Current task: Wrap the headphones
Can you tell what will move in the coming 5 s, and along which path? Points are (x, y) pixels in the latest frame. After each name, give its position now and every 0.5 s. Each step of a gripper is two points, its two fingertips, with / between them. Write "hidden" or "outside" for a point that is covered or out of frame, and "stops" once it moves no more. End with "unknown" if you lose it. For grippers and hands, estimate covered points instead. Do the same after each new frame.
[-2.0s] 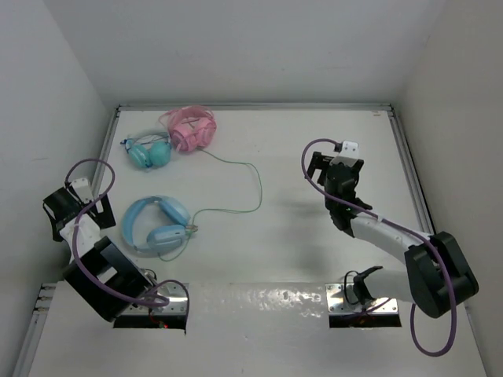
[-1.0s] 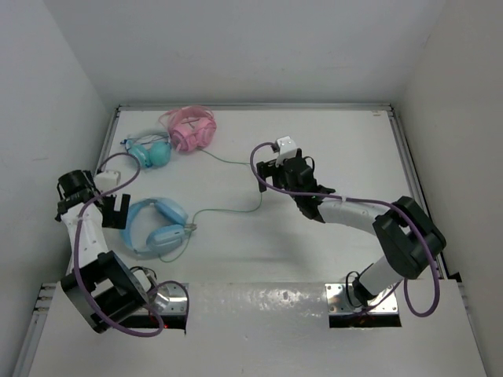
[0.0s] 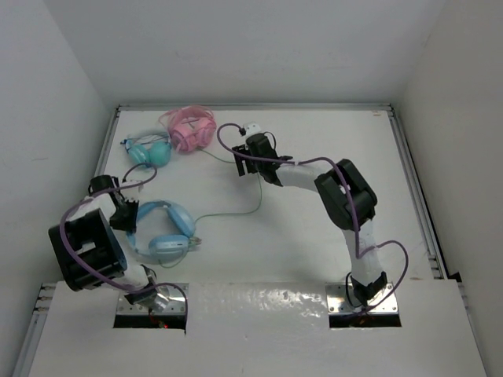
light blue headphones: (163, 231) (160, 210) (167, 189) (171, 183) (154, 185) (150, 190) (151, 191) (154, 195) (155, 198) stops
pink headphones: (191, 129) (191, 129) (215, 146) (226, 152) (226, 152) (225, 151) (217, 145) (203, 135) (196, 137) stops
green headphone cable: (228, 204) (231, 200) (252, 215) (256, 216) (247, 215) (242, 215) (239, 213) (235, 208) stops
robot's left gripper: (134, 230)/(136, 230) (128, 205)/(130, 206) (136, 177)/(138, 178) (149, 173)/(151, 174) (113, 184)/(116, 184) (113, 189)/(116, 189) (113, 188)/(116, 188) (117, 195)/(120, 195) (122, 199)/(124, 199) stops
robot's right gripper: (241, 165)/(259, 158) (260, 175)/(261, 175) (294, 209)/(294, 208) (276, 198)/(300, 191) (218, 150)/(234, 131) (214, 172)/(223, 157) (211, 160)/(216, 154) (193, 148)/(199, 143) (189, 150)/(205, 132) (230, 160)/(240, 152) (233, 167)/(240, 162)

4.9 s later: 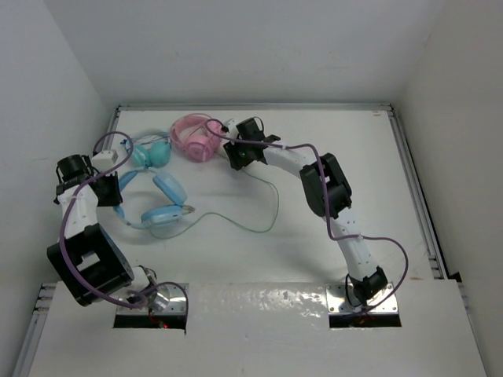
light blue headphones: (154, 199) (146, 207) (144, 210) (144, 210) (144, 210) (148, 205) (160, 167) (171, 149) (175, 111) (175, 110) (198, 129)
green headphone cable: (234, 207) (232, 213) (232, 222) (241, 225) (245, 226) (246, 225) (249, 218) (253, 215) (253, 204) (249, 202) (239, 193)
robot's left gripper: (120, 199)/(122, 199) (112, 205)/(122, 205) (105, 158)/(135, 166) (148, 137)/(175, 150) (101, 214)/(130, 217) (121, 214)/(123, 214) (124, 157)/(127, 158) (139, 147)/(141, 147) (140, 104)/(142, 104) (142, 104)/(144, 104) (163, 130)/(165, 130)
robot's right gripper: (233, 166)/(241, 161) (239, 172)/(240, 171) (250, 187)/(251, 187) (293, 188)/(297, 188) (261, 200)/(283, 184) (261, 229)/(276, 205) (261, 252)/(271, 228) (257, 235)/(258, 234) (238, 230)/(253, 208) (228, 228)/(228, 228) (199, 233)/(199, 232)

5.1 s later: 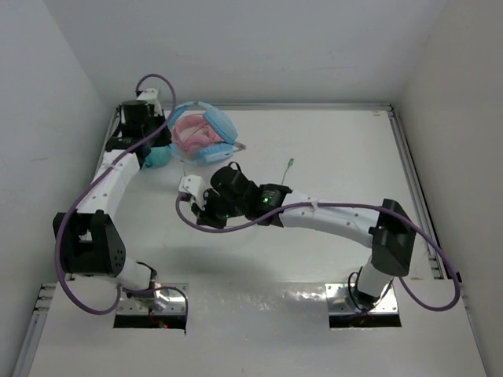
light blue headphones: (205, 134) (224, 163) (237, 178) (251, 179) (254, 170) (253, 129) (252, 111) (251, 110) (244, 102) (236, 109) (238, 151)
green headphone cable: (236, 190) (253, 164) (271, 156) (290, 151) (285, 151) (266, 133) (257, 125) (256, 124) (243, 130) (221, 147) (218, 174)
robot's left gripper: (170, 134)/(172, 134) (192, 149)/(194, 150) (207, 158)/(209, 160) (221, 158)/(223, 160) (230, 147)/(233, 148) (226, 102)/(229, 103) (223, 94)/(225, 95) (221, 94)/(223, 95) (212, 90)/(214, 90) (207, 98)/(209, 98) (206, 134)/(208, 135)
robot's right gripper: (197, 222)/(197, 221) (232, 148)/(232, 147) (285, 120)/(286, 120) (300, 109)/(301, 109) (276, 127)/(281, 126) (279, 156)/(296, 152) (274, 176)/(291, 175) (270, 196)/(282, 196) (271, 211)/(272, 211) (237, 238)/(237, 238) (227, 188)/(227, 187)

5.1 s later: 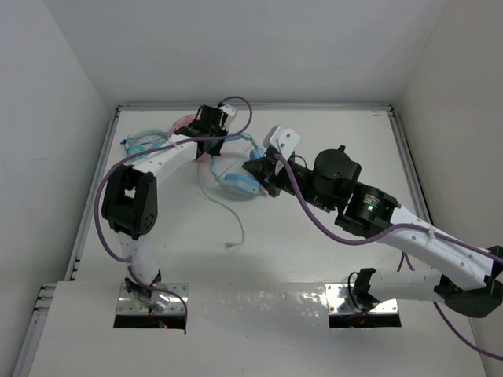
light blue headphones: (239, 167) (243, 162) (248, 146) (253, 130) (257, 119) (259, 116) (254, 115) (244, 124) (240, 154) (255, 154) (253, 172)
green headphone cable: (220, 182) (223, 187) (234, 174) (245, 160) (252, 151) (250, 150) (237, 154) (224, 158) (241, 147) (261, 138) (255, 154)
robot's left gripper: (214, 146)/(216, 147) (216, 144)/(218, 145) (215, 112)/(217, 113) (217, 103)/(220, 104) (223, 100)/(225, 101) (224, 100)/(226, 100) (217, 97)/(220, 97) (206, 110)/(209, 111) (210, 131)/(212, 132) (222, 130)/(224, 131) (226, 147)/(229, 149)
robot's right gripper: (243, 164)/(243, 163) (240, 197)/(253, 180) (232, 228)/(249, 209) (238, 216)/(258, 201) (256, 197)/(279, 192) (251, 194)/(255, 194) (214, 221)/(215, 221) (197, 216)/(197, 215) (246, 133)/(246, 132) (299, 106)/(300, 106) (288, 122)/(291, 120)

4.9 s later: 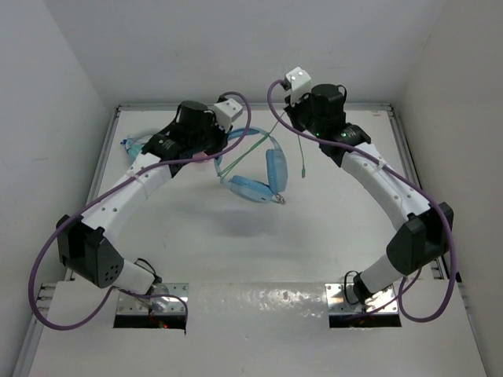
light blue headphones: (253, 167) (255, 180) (261, 173) (265, 163) (267, 152) (267, 150) (267, 150) (268, 151) (268, 150) (266, 146) (264, 151)
green headphone cable: (256, 149) (252, 163) (255, 157) (258, 148) (260, 138) (260, 136) (260, 137) (261, 137) (261, 138) (259, 138) (254, 143)
robot's left gripper: (225, 142)/(228, 144) (231, 150)/(233, 152) (236, 149)/(238, 150) (240, 133)/(242, 135) (242, 123)/(244, 125) (241, 124)/(244, 126) (241, 125)/(244, 126) (244, 125)/(246, 126) (244, 125)/(246, 126) (242, 129)/(244, 130) (244, 135)/(245, 135)
robot's right gripper: (290, 111)/(291, 111) (278, 156)/(283, 152) (278, 179)/(295, 168) (303, 173)/(328, 166) (290, 177)/(310, 166) (279, 174)/(298, 164) (282, 168)/(288, 165) (281, 165)/(287, 162) (285, 165)/(286, 165) (282, 192)/(283, 191) (251, 198)/(253, 197)

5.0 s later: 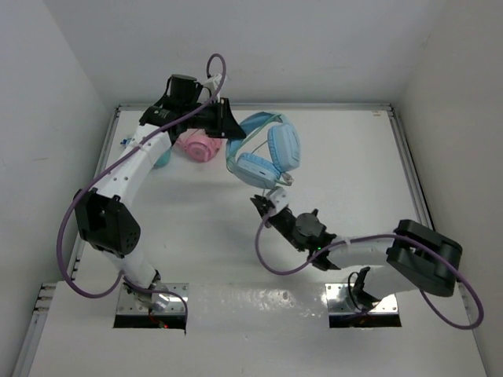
light blue headphones: (264, 151) (259, 157) (267, 165) (293, 163) (313, 161) (313, 156) (289, 139) (280, 140) (282, 146) stops
green headphone cable: (255, 143) (249, 148) (256, 159) (279, 159) (297, 159) (295, 155) (275, 139) (269, 142) (273, 148) stops
robot's left gripper: (244, 135)/(245, 135) (238, 141)/(240, 141) (248, 151)/(250, 151) (266, 148)/(268, 148) (292, 160)/(294, 161) (283, 153)/(286, 154) (255, 128)/(258, 128) (252, 140)/(254, 140) (250, 147)/(258, 146) (237, 140)/(261, 139) (154, 91)/(189, 99)
robot's right gripper: (251, 198)/(253, 197) (230, 195)/(232, 194) (231, 200)/(232, 198) (254, 186)/(255, 185) (294, 172)/(295, 172) (289, 153)/(290, 153) (263, 128)/(264, 129) (258, 122)/(267, 125) (262, 112)/(279, 113) (274, 103)/(298, 99) (352, 160)/(373, 175)

